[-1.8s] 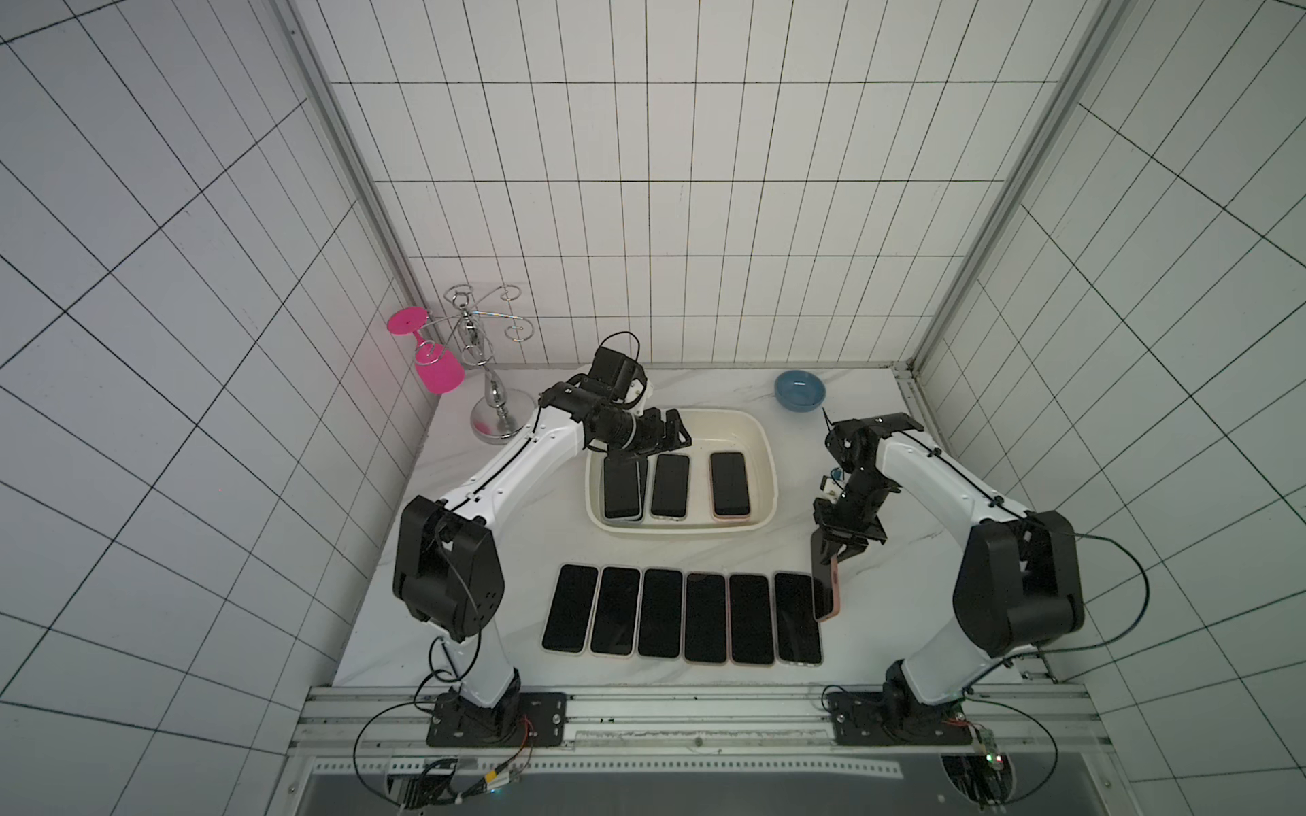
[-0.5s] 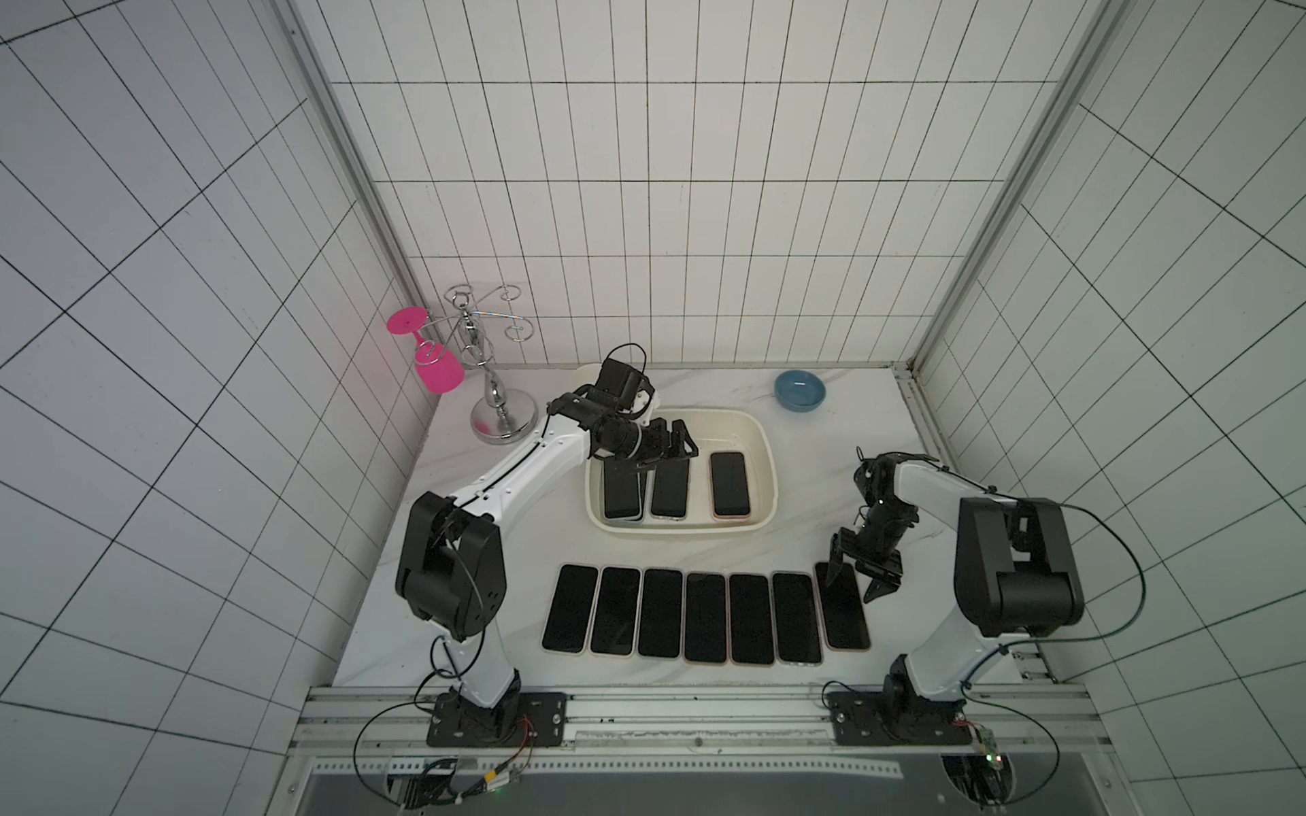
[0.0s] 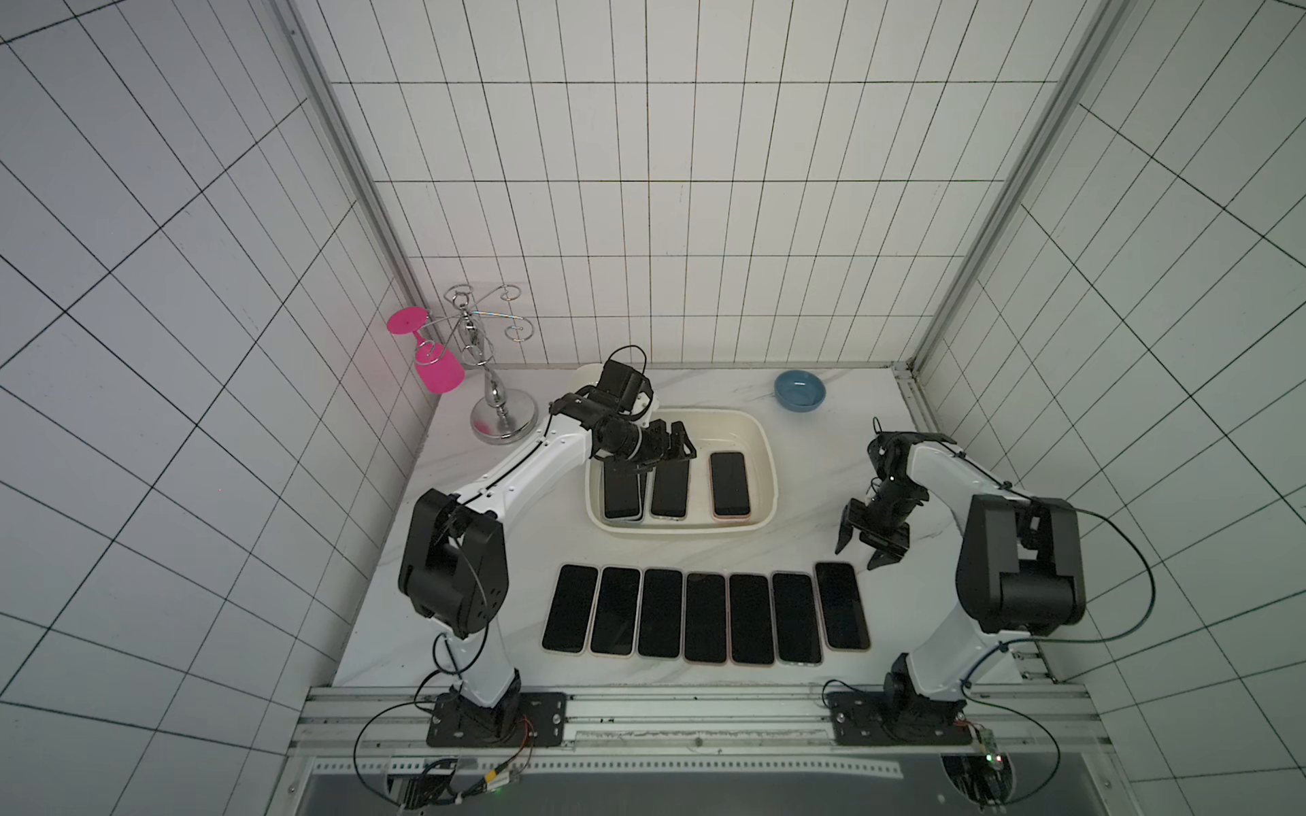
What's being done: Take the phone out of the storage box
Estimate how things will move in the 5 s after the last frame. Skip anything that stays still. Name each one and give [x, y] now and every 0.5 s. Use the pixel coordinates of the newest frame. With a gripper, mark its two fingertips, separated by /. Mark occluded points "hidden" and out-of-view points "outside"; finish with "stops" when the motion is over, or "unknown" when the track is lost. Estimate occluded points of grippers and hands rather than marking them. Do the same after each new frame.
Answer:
robot's left gripper: [653, 467]/[695, 455] [652, 466]/[694, 455] [650, 473]/[692, 461] [642, 474]/[686, 463] [591, 443]/[633, 424] [589, 459]/[631, 441] [588, 465]/[631, 447] [588, 469]/[630, 451] [587, 472]/[629, 454] [589, 473]/[631, 455] [648, 496]/[687, 488]
robot's right gripper: [837, 554]/[868, 569] [835, 553]/[862, 565] [837, 578]/[864, 592] [835, 542]/[875, 561] [735, 430]/[786, 431] [714, 462]/[762, 458] [712, 472]/[756, 470] [709, 474]/[752, 474] [710, 478]/[747, 478] [713, 471]/[749, 472] [722, 455]/[759, 459]

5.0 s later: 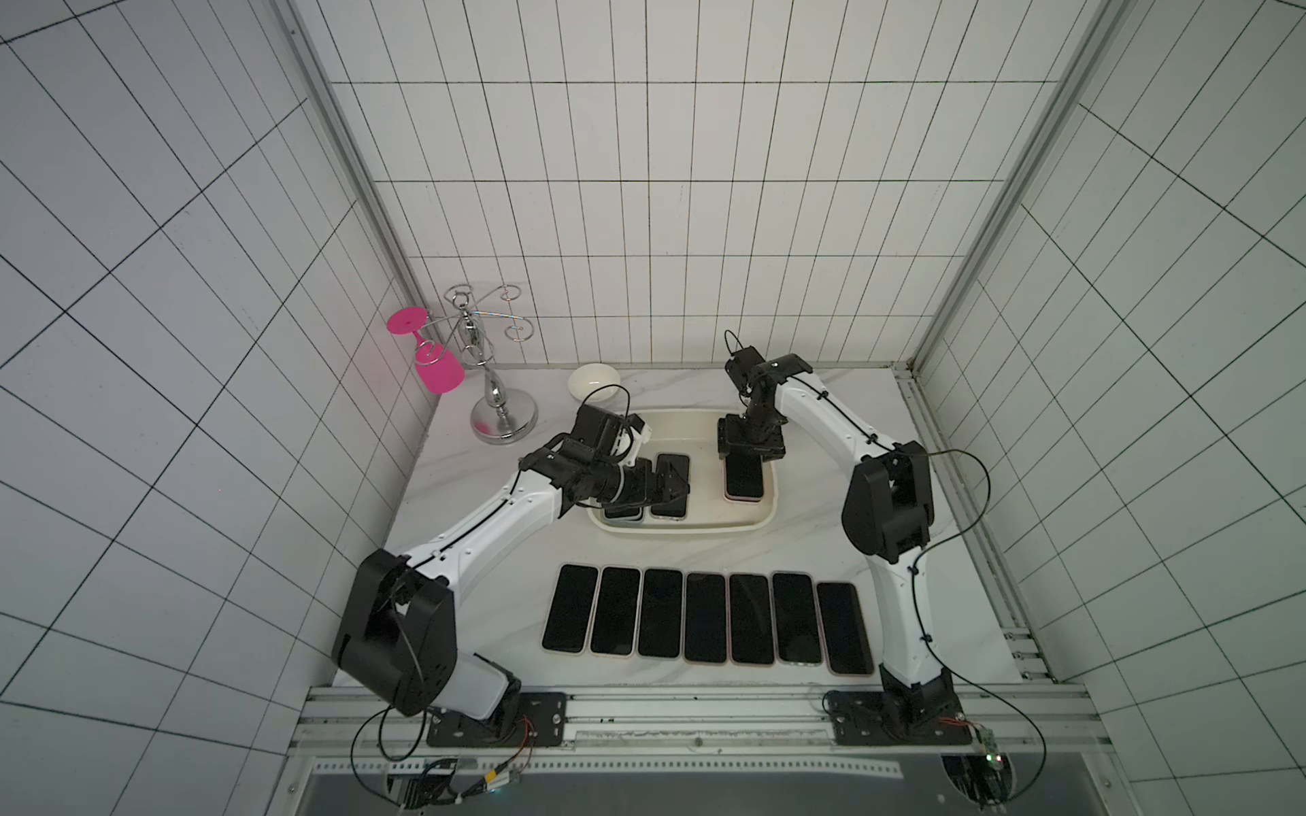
black phone with pink case: [743, 467] [737, 475] [733, 477] [731, 476] [729, 468] [724, 456] [724, 456] [719, 460] [687, 463] [564, 502] [542, 564]
robot's left gripper: [648, 496]/[687, 488] [651, 487]/[689, 478] [640, 489]/[678, 479] [638, 492]/[676, 482] [644, 493]/[681, 483] [683, 484]/[719, 476] [695, 464]/[724, 454] [712, 467]/[720, 464] [684, 466]/[687, 465] [558, 512]/[563, 510] [541, 566]/[547, 564]
robot's right gripper: [722, 455]/[759, 459] [717, 468]/[753, 470] [711, 471]/[750, 472] [713, 471]/[748, 472] [712, 445]/[748, 448] [705, 442]/[741, 447] [700, 443]/[735, 451] [700, 448]/[733, 457] [706, 433]/[744, 450] [715, 443]/[753, 460] [703, 458]/[738, 474]

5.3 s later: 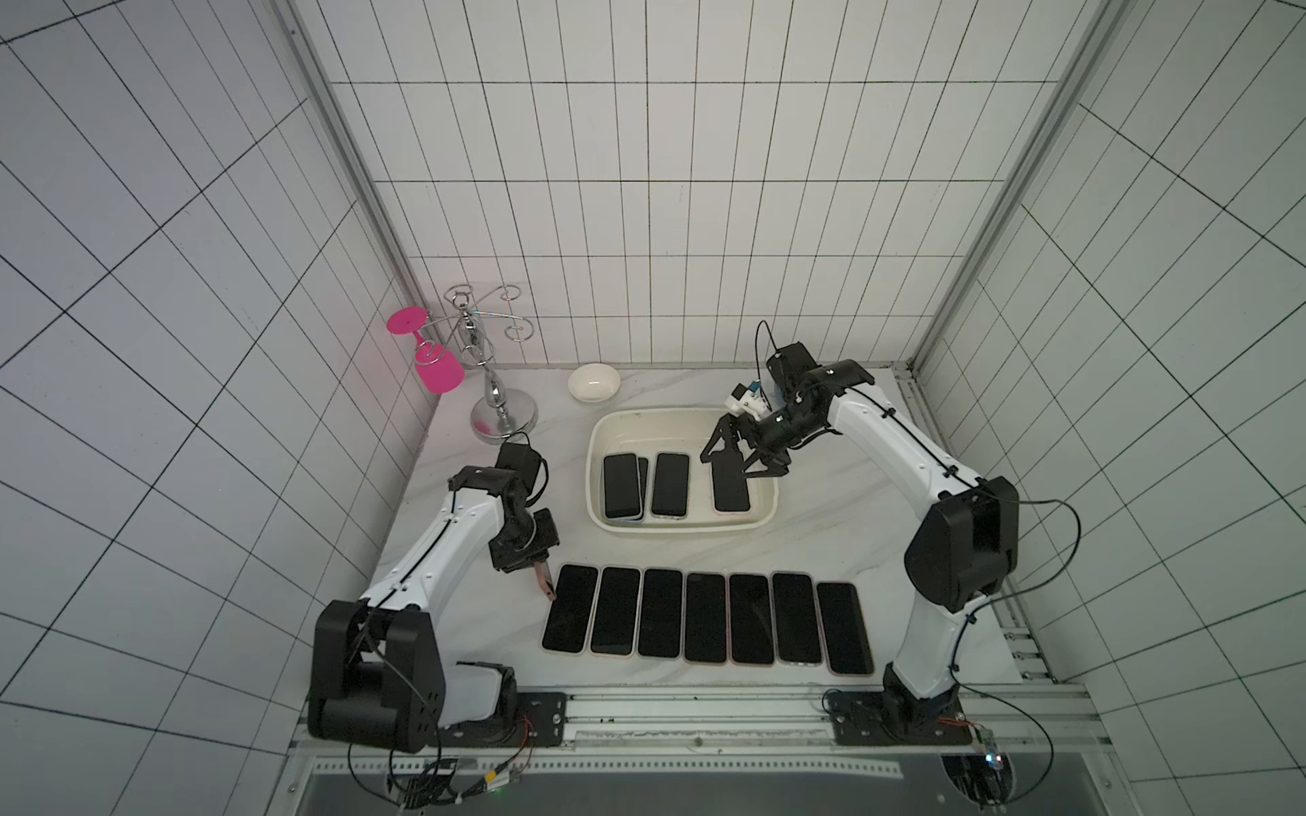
black phone with pink case: [539, 559] [537, 565] [532, 570] [527, 574] [526, 575] [526, 575] [531, 577] [533, 585] [530, 597] stops
robot's left gripper: [538, 562]/[543, 560] [532, 571]/[541, 567] [510, 581]/[538, 567] [509, 572]/[534, 556] [507, 512]/[527, 499] [500, 542]/[521, 530] [518, 546]/[536, 537] [519, 551]/[538, 543] [518, 563]/[536, 554] [512, 529]/[536, 517] [608, 431]/[643, 425]
robot's right gripper: [702, 459]/[737, 475] [703, 468]/[738, 483] [704, 472]/[739, 485] [706, 479]/[740, 492] [706, 480]/[741, 493] [707, 485]/[742, 498] [707, 487]/[742, 500] [708, 488]/[742, 501] [708, 489]/[743, 502] [709, 491]/[745, 504] [740, 454]/[780, 469]

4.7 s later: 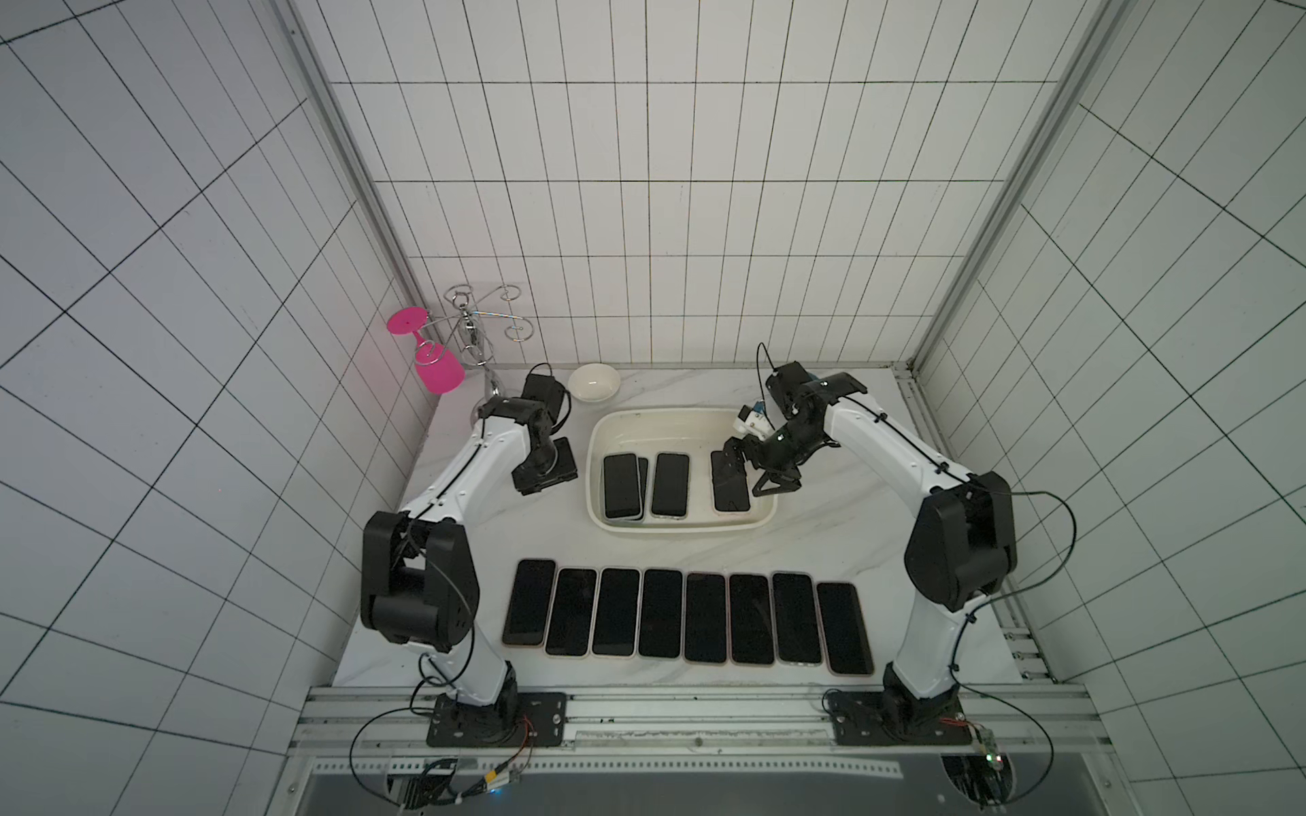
black phone with silver edge: [622, 486] [622, 486] [622, 486] [622, 486] [622, 486] [630, 482] [649, 473] [661, 477] [667, 479] [677, 488] [759, 499]
robot's left gripper: [541, 488]/[568, 479] [616, 449]/[650, 444] [599, 489]/[640, 484] [601, 493]/[642, 486] [604, 494]/[642, 487] [607, 492]/[642, 486] [634, 472]/[671, 471] [646, 480]/[684, 481] [653, 482]/[691, 483] [662, 479]/[698, 480] [648, 424]/[691, 416]
robot's right gripper: [715, 482]/[754, 493] [746, 453]/[786, 468] [745, 467]/[785, 482] [744, 468]/[783, 483] [744, 469]/[782, 483] [742, 469]/[780, 485] [722, 413]/[751, 436] [685, 439]/[708, 457] [677, 451]/[692, 464] [685, 473]/[689, 476] [792, 481]/[798, 483]

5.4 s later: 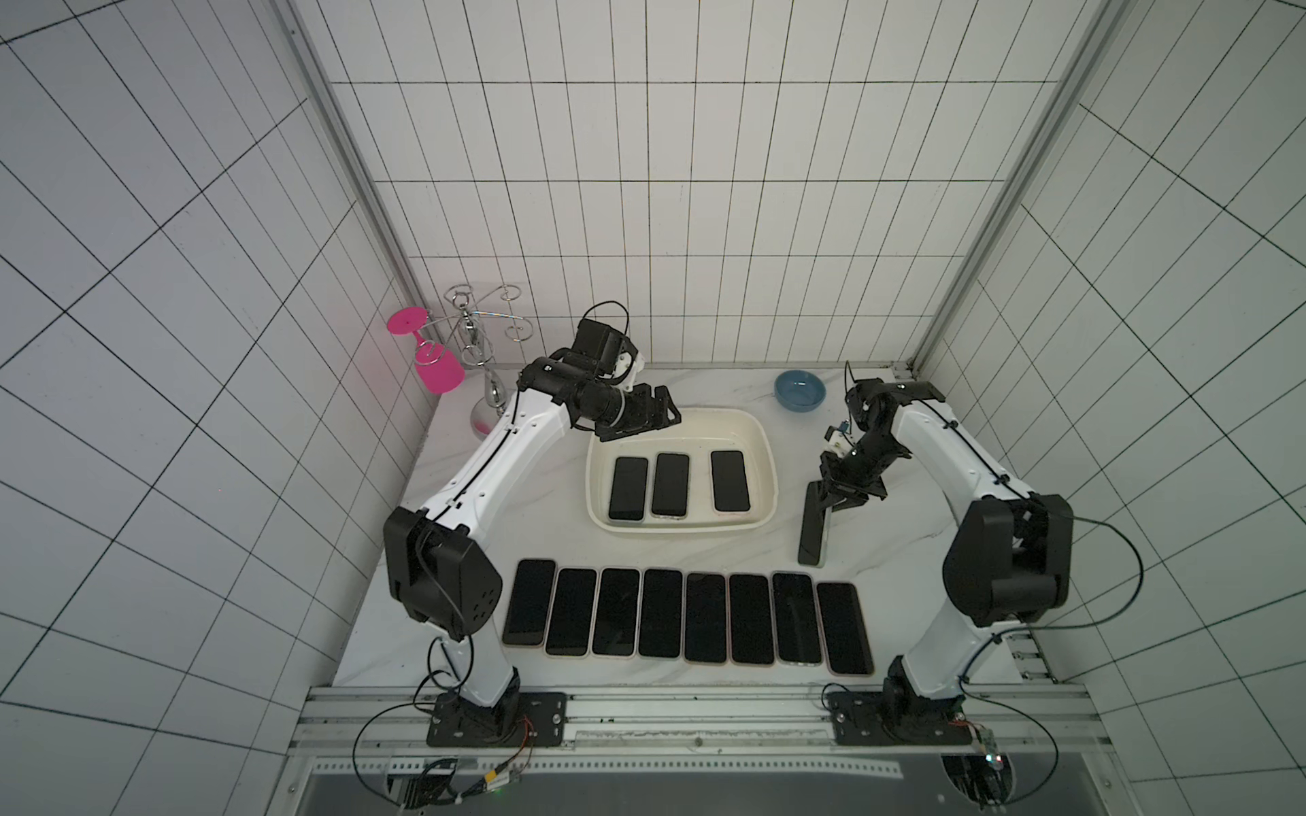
black phone with silver edge: [814, 522] [794, 524] stops
robot's left gripper: [639, 429]/[680, 420] [635, 439]/[675, 428] [633, 446]/[673, 435] [631, 447]/[671, 437] [631, 446]/[677, 443] [603, 462]/[644, 460] [608, 474]/[648, 472] [610, 482]/[650, 481] stops
robot's right gripper: [819, 508]/[826, 510] [795, 508]/[801, 510] [792, 507]/[810, 515] [797, 489]/[817, 499] [807, 432]/[841, 449] [801, 442]/[834, 460] [799, 446]/[832, 463] [799, 450]/[831, 466] [799, 451]/[831, 467] [797, 451]/[829, 467] [784, 432]/[813, 452]

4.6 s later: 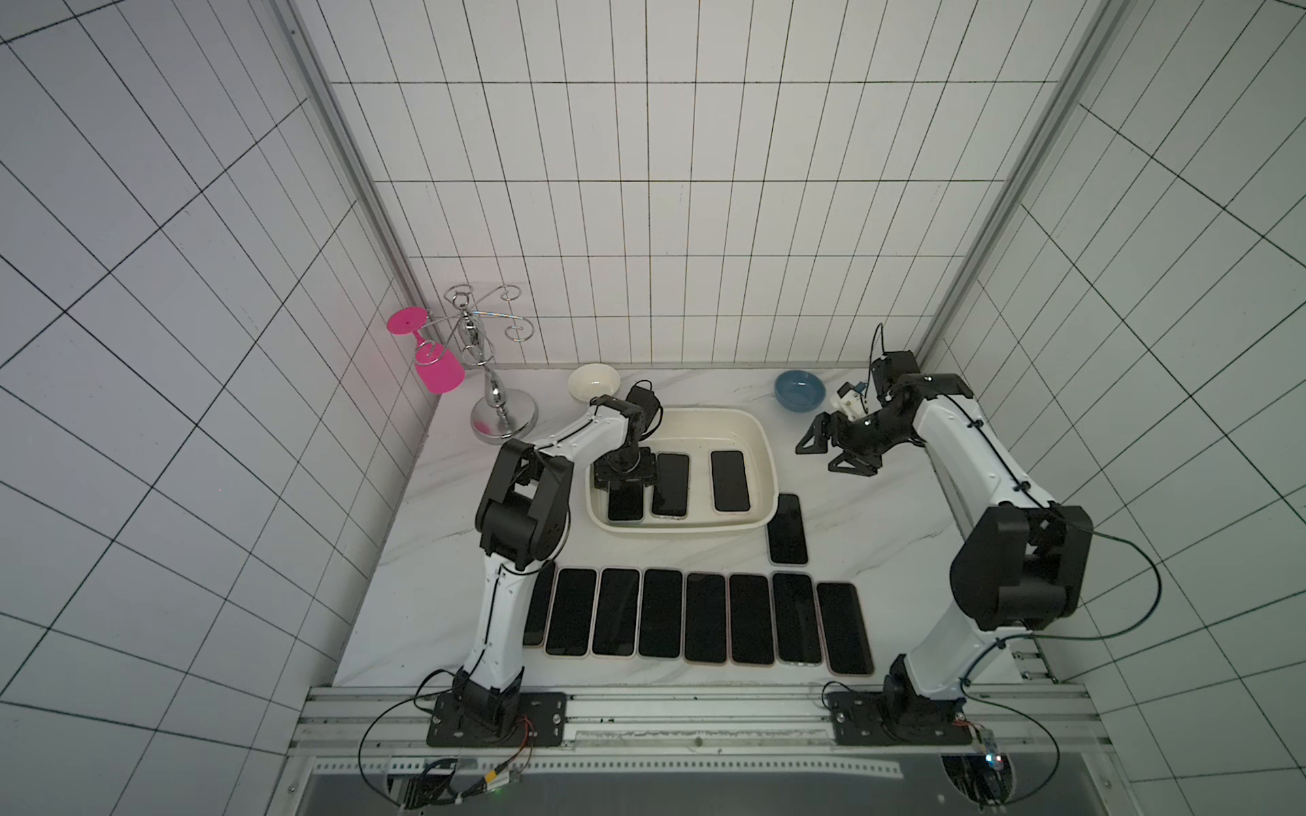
black phone: [626, 488] [637, 475] [663, 475] [668, 477] [669, 477] [714, 488] [803, 507] [839, 519] [830, 525] stops
robot's left gripper: [610, 489]/[645, 486] [623, 472]/[659, 471] [650, 467]/[688, 469] [657, 468]/[695, 471] [659, 469]/[697, 472] [661, 465]/[705, 465] [640, 409]/[684, 398] [639, 419]/[682, 408] [641, 430]/[684, 418] [639, 440]/[681, 428] [637, 449]/[679, 436]
robot's right gripper: [796, 451]/[828, 467] [780, 422]/[807, 442] [734, 405]/[755, 425] [695, 428]/[714, 444] [682, 449]/[696, 461] [707, 470]/[710, 473] [850, 487]/[857, 489] [844, 503]/[851, 505] [833, 510]/[848, 513] [835, 518]/[857, 523] [838, 518]/[858, 527]

